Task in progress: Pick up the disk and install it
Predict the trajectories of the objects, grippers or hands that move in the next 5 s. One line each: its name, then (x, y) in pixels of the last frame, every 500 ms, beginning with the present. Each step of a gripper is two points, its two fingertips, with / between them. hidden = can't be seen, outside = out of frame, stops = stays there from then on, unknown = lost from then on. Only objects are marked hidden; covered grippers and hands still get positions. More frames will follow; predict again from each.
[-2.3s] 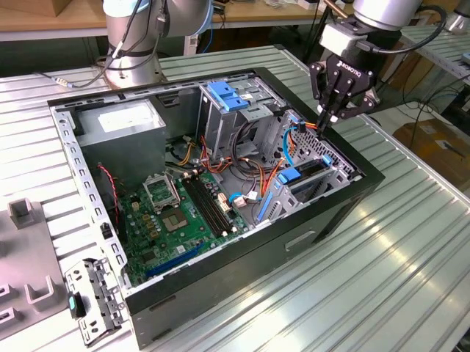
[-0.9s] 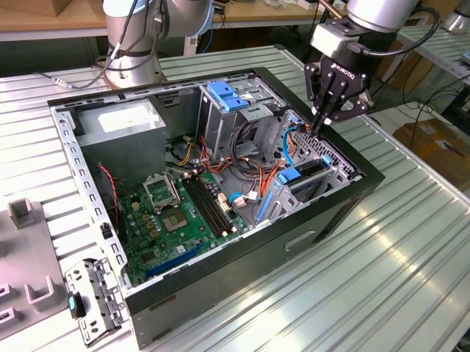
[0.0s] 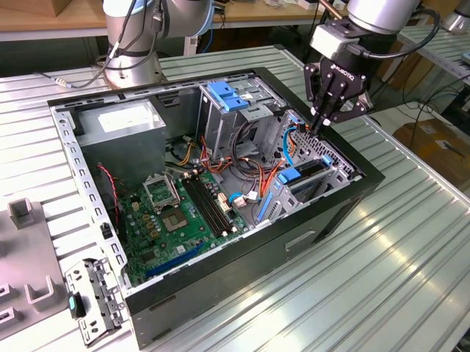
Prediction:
SATA power cable with black connector: (306, 129) (306, 129) (306, 130) (306, 131) (306, 133) (307, 135) (307, 138) (307, 139) stops
gripper: (315, 127)/(318, 130) (315, 127)/(318, 130) (314, 128)/(317, 130) (315, 129)/(318, 132) (313, 132)/(316, 134) (316, 137)/(319, 140) (321, 143)/(324, 145) (321, 143)/(324, 146) (321, 143)/(324, 146) (322, 144)/(325, 147) (320, 147)/(323, 149)

